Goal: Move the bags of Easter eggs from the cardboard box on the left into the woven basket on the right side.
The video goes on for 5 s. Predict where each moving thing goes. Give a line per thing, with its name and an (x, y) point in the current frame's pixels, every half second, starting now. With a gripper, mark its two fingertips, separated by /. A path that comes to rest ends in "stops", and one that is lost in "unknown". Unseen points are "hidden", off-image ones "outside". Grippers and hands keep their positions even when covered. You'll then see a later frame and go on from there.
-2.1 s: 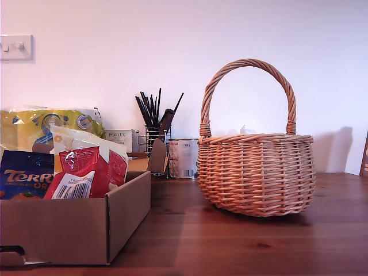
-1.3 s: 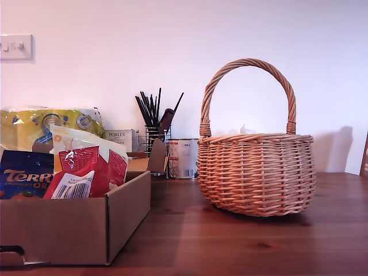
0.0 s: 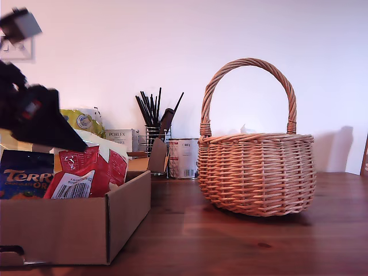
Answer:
red and cream candy bag: (86, 175) (86, 175) (85, 178) (101, 116) (151, 90) (224, 86) (265, 87) (259, 96) (253, 105) (245, 123) (237, 142)
blue Terry's chocolate bag: (33, 194) (33, 194) (33, 194) (44, 196) (48, 197) stops
woven wicker basket: (256, 155) (256, 155) (256, 155) (256, 155) (256, 155) (256, 155) (255, 155) (253, 155) (251, 155) (247, 155) (243, 155)
left gripper: (86, 150)/(72, 146) (114, 181)/(91, 170) (110, 195)/(98, 184) (120, 120)/(109, 116) (166, 90)/(157, 89) (237, 90)/(229, 89) (277, 92)/(267, 92) (270, 99)/(256, 99) (263, 105)/(245, 106) (256, 113)/(242, 114) (250, 121)/(240, 121)

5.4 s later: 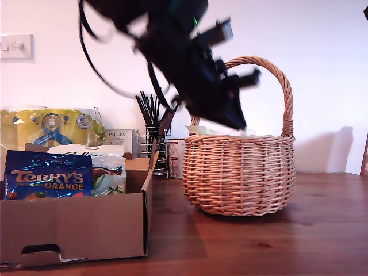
blue Terry's chocolate bag: (48, 197) (48, 197) (48, 197) (49, 195) (49, 193) (51, 187) (70, 190) (80, 181) (101, 134) (157, 79) (204, 81)
cardboard box: (71, 208) (71, 208) (71, 208) (71, 208) (71, 208) (71, 208) (78, 209) stops
left gripper: (245, 128)/(239, 128) (170, 110)/(166, 108) (96, 91)/(92, 89) (76, 130)/(68, 126) (57, 169)/(45, 163) (52, 188)/(40, 181) (58, 206)/(51, 196) (62, 202)/(57, 193) (89, 148)/(84, 144) (146, 95)/(140, 94) (202, 97)/(196, 96)
right gripper: (367, 18)/(364, 12) (346, 22)/(342, 13) (325, 26)/(320, 15) (325, 26)/(320, 15) (325, 26)/(320, 15) (325, 26)/(320, 15) (325, 26)/(320, 15) (325, 26)/(320, 15) (326, 27)/(321, 17) (332, 35)/(325, 26) (338, 46)/(331, 35)

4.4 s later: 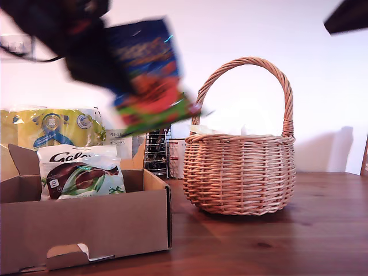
blue Terry's chocolate bag: (147, 79) (195, 81) (210, 94) (225, 106) (240, 115) (253, 147) (253, 151) stops
left gripper: (135, 94)/(129, 93) (191, 97)/(185, 95) (211, 108)/(204, 107) (230, 118)/(222, 118) (247, 118)/(237, 120) (253, 108)/(238, 116) (223, 76)/(215, 79) (155, 98)/(151, 97) (99, 133)/(95, 132) (85, 161)/(76, 157) (84, 173)/(73, 168)
right gripper: (331, 33)/(324, 24) (337, 44)/(330, 33) (339, 48)/(332, 37) (338, 46)/(331, 35) stops

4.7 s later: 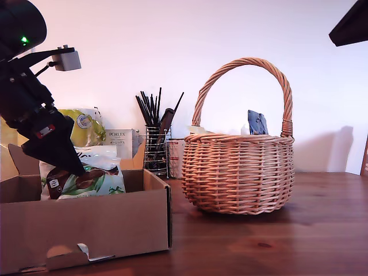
white Galaxy eggs bag: (83, 194) (83, 194) (83, 194) (91, 196) (108, 200) (116, 200) (119, 201) (123, 202) (126, 203) (153, 177) (185, 144)
white Galaxy eggs bag: (79, 185) (79, 186) (78, 186) (85, 188) (101, 191) (108, 184) (110, 183) (116, 191) (118, 192) (143, 167) (174, 137)
cardboard box: (81, 209) (81, 209) (81, 209) (86, 212) (101, 218) (110, 222) (113, 224) (118, 227) stops
left gripper: (84, 174)/(72, 168) (84, 172)/(73, 167) (84, 171)/(73, 166) (90, 171)/(79, 166) (104, 174)/(93, 167) (114, 160)/(97, 155) (122, 169)/(102, 160) (131, 203)/(114, 184) (134, 221)/(123, 203) (159, 193)/(150, 180) (191, 155)/(181, 147)

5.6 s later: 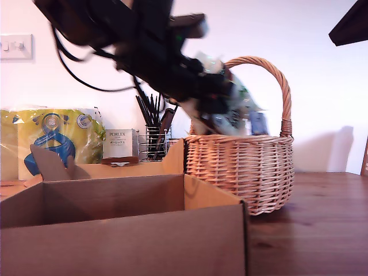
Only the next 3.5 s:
blue Terry's chocolate bag: (255, 154) (259, 153) (263, 153) (266, 152) stops
white Galaxy eggs bag: (224, 105) (225, 122) (225, 139) (226, 152) stops
white Galaxy eggs bag: (211, 100) (213, 112) (216, 125) (218, 133) stops
left gripper: (229, 109)/(220, 107) (239, 108)/(222, 104) (249, 108)/(224, 102) (254, 97)/(224, 92) (229, 80)/(213, 78) (184, 68)/(179, 68) (76, 41)/(71, 41) (19, 5)/(14, 5)
right gripper: (336, 45)/(329, 34) (336, 46)/(329, 35) (336, 46)/(329, 35) (336, 46)/(329, 35) (341, 43)/(334, 33) (349, 37)/(345, 30) (367, 30)/(366, 24) outside

